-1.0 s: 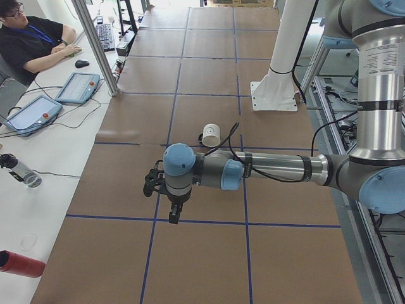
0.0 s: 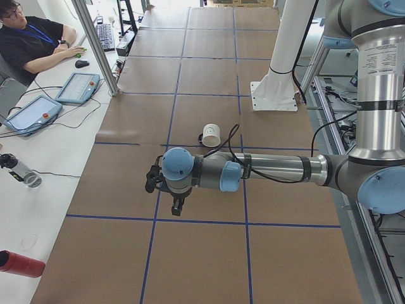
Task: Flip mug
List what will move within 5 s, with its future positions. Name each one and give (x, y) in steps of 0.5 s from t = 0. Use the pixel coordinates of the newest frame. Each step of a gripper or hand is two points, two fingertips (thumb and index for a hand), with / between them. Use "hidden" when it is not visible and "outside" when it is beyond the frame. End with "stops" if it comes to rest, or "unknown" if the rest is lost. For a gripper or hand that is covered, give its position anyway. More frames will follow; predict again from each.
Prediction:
white mug with black handle: (210, 136) hidden hidden hidden hidden (210, 136) (210, 136) (210, 135) (210, 126) (206, 116) (200, 107)
robot gripper: (175, 215)/(177, 212) (182, 201)/(183, 198) (188, 188)/(190, 184) (194, 174)/(196, 170) (200, 162)/(202, 158) (207, 151)/(208, 146) (210, 143)/(211, 139) (212, 139)/(212, 136) (210, 128)/(210, 125) (207, 116)/(207, 113) (201, 105)/(201, 103)
human hand on the left: (80, 47)/(86, 49) (80, 47)/(86, 49) (80, 47)/(86, 49) (80, 47)/(86, 49) (80, 47)/(86, 49) (80, 47)/(86, 49) (80, 47)/(86, 49) (80, 47)/(86, 49) (80, 47)/(86, 49) (78, 45)/(84, 48) (69, 40)/(75, 43)

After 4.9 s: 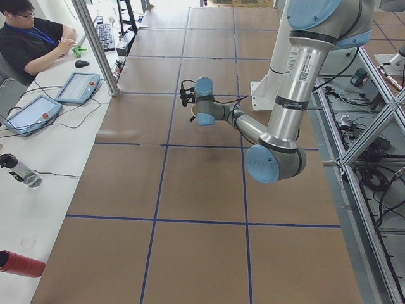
white mug with black handle: (200, 108) (200, 102) (200, 95) (200, 88) (200, 89) (200, 90) (200, 90) hidden hidden (200, 90) (200, 90)
robot gripper: (201, 106)/(201, 104) (200, 99)/(200, 96) (199, 91)/(200, 89) (199, 83)/(200, 81) (199, 84)/(200, 82) (199, 85)/(201, 82) (190, 95)/(191, 92) (180, 123)/(181, 119) (175, 170)/(176, 166) (173, 214)/(175, 210) (176, 220)/(178, 216)
human hand on the left: (70, 40)/(76, 43) (66, 40)/(72, 44) (63, 40)/(68, 44) (60, 40)/(64, 45) stops

